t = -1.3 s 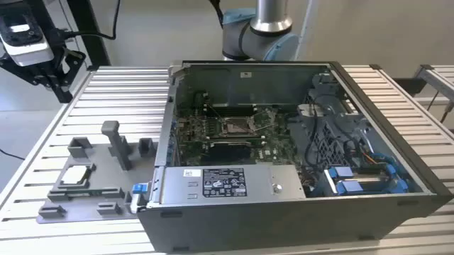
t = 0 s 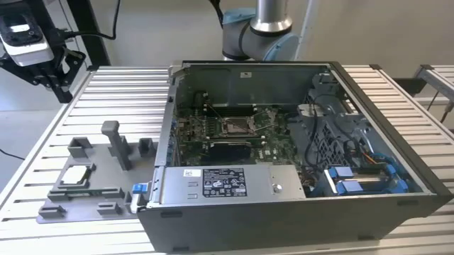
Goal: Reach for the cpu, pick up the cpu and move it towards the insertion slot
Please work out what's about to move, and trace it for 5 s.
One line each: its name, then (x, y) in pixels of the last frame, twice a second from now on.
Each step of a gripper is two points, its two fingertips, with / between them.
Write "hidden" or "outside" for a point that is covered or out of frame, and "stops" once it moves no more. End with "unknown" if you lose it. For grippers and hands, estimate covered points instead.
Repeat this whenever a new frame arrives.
gripper: (66, 98)/(66, 98) (56, 100)/(56, 100) (45, 103)/(45, 103) (44, 104)/(44, 104) (66, 98)/(13, 99) (65, 98)/(13, 99) (65, 98)/(13, 99) (66, 100)/(14, 100) (68, 104)/(17, 104) (70, 108)/(20, 108) (73, 111)/(24, 111)

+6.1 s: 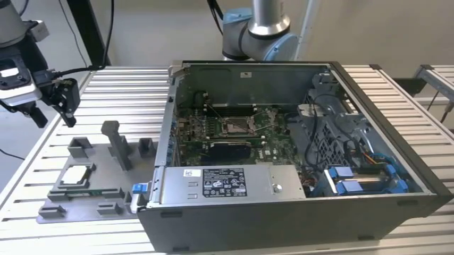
gripper: (78, 119)/(30, 119) (79, 124)/(32, 124) (79, 130)/(32, 131) (80, 136)/(33, 137) (81, 140)/(34, 141) (82, 144)/(36, 145) (83, 147)/(37, 149) (84, 150)/(38, 153) (85, 153)/(39, 156) (86, 156)/(41, 159) (87, 159)/(43, 161)

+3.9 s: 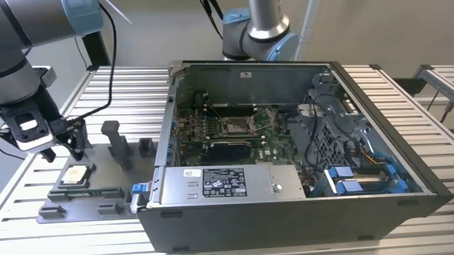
gripper: (85, 153)/(39, 155) (86, 155)/(41, 158) (87, 158)/(42, 161) (88, 161)/(44, 164) (89, 163)/(45, 166) (89, 164)/(47, 167) (90, 166)/(48, 169) (91, 168)/(49, 170) (91, 168)/(49, 171) (73, 173)/(73, 173) (73, 173)/(73, 173)

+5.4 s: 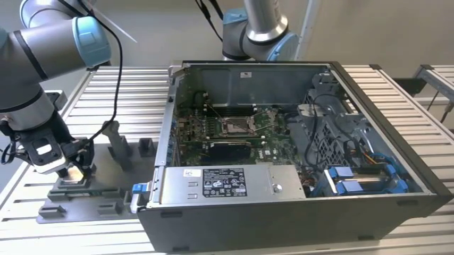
square silver CPU: (75, 175) (75, 175) (75, 175) (75, 175) (75, 175) (73, 173) (71, 170) (66, 164) (61, 158) (55, 151) (49, 144)
gripper: (73, 173)/(73, 173) (73, 173)/(73, 173) (91, 168)/(50, 171) (92, 169)/(50, 171) (73, 173)/(73, 173) (73, 173)/(73, 173) (71, 169)/(71, 169) (66, 163)/(66, 163) (62, 157)/(62, 157) (57, 150)/(57, 150) (52, 142)/(52, 142)

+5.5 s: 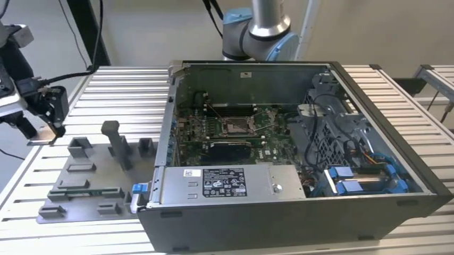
square silver CPU: (43, 136) (35, 127) (28, 118) (21, 109) (15, 99) (9, 90) (4, 81) (1, 76) (1, 74) (0, 71) (0, 69)
gripper: (47, 134)/(47, 134) (41, 126)/(41, 126) (35, 117)/(35, 117) (28, 107)/(28, 107) (23, 99)/(23, 99) (16, 90)/(16, 90) (10, 80)/(10, 80) (4, 72)/(4, 72) (4, 71)/(4, 71) (3, 70)/(3, 70) outside

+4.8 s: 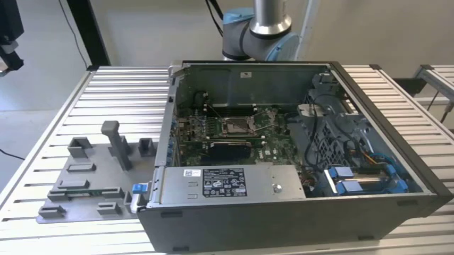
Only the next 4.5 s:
square silver CPU: (0, 69) hidden hidden hidden hidden hidden hidden hidden hidden (70, 68)
gripper: (1, 67)/(1, 67) outside outside outside outside outside (18, 57)/(18, 57) (39, 62)/(39, 62) (58, 65)/(58, 65) (75, 67)/(75, 67)

